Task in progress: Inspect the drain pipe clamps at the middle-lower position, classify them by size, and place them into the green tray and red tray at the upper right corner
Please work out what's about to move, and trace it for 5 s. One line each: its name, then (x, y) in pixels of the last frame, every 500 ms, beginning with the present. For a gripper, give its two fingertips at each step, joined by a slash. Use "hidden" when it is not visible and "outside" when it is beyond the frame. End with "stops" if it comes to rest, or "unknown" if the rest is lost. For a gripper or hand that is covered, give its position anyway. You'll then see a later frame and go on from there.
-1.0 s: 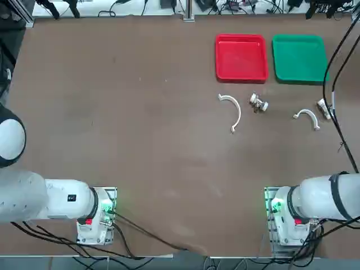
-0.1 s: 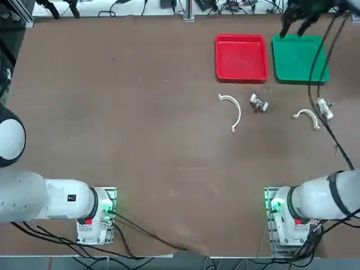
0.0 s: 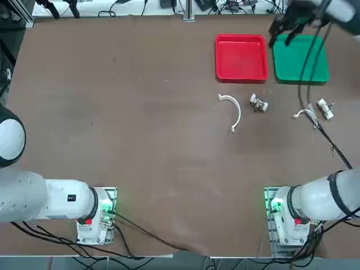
large white pipe clamp: (231, 113) (231, 113) (231, 113) (231, 113) (230, 99) (241, 59) (244, 52) (243, 58) stops
right gripper: (271, 47)/(287, 45) (244, 85)/(257, 81) (237, 100)/(247, 96) (237, 107)/(243, 104) (236, 96)/(241, 94) (247, 59)/(251, 57) (249, 51)/(255, 50) (247, 54)/(254, 55) (267, 42)/(280, 42) (288, 64)/(300, 59) (298, 96)/(307, 89)

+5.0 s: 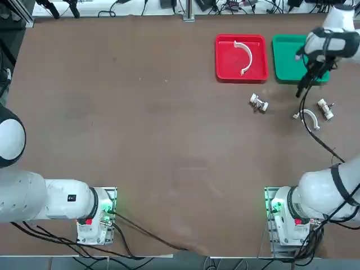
small white pipe clamp: (307, 119) (307, 119) (307, 119) (307, 119) (310, 99) (307, 63) (301, 54) (294, 55) stops
right gripper: (298, 96)/(307, 89) (304, 112)/(313, 106) (307, 118)/(314, 113) (309, 117)/(313, 113) (313, 95)/(317, 92) (311, 60)/(315, 57) (306, 50)/(312, 47) (300, 49)/(309, 47) (312, 27)/(326, 24) (314, 14)/(330, 13) outside

